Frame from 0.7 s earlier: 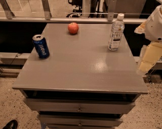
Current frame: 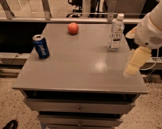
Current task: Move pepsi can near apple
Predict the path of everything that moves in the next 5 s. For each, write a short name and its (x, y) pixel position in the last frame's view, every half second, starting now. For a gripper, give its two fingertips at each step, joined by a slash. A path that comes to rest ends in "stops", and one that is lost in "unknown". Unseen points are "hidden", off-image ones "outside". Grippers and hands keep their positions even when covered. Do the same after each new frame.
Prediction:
blue pepsi can: (41, 47) (41, 47) (41, 47) (41, 47) (41, 47) (41, 47) (41, 47) (41, 47) (42, 46) (51, 43) (65, 40)
robot gripper: (126, 75)/(126, 36) (100, 75)/(103, 38) (92, 75)/(96, 39) (79, 71)/(86, 39) (63, 65)/(74, 38) (47, 59)/(61, 36) (37, 55)/(53, 35) (29, 52)/(45, 36) (29, 48)/(43, 36) (41, 43)/(51, 34) (56, 38)/(67, 31)

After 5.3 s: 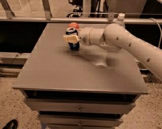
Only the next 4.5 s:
blue pepsi can: (73, 39) (74, 33) (76, 30) (79, 28) (83, 25) (83, 26) (82, 27) (83, 27) stops
clear plastic bottle: (116, 33) (116, 33) (117, 33) (118, 33) (119, 34) (120, 33) stops
robot gripper: (64, 37)/(74, 30) (65, 31)/(76, 25) (68, 27)/(78, 22) (71, 25)/(82, 20) (75, 23)/(85, 19) (75, 24)/(85, 19) (74, 24)/(85, 20) (72, 26)/(89, 20) (71, 29)/(94, 20) (72, 30)/(96, 21)

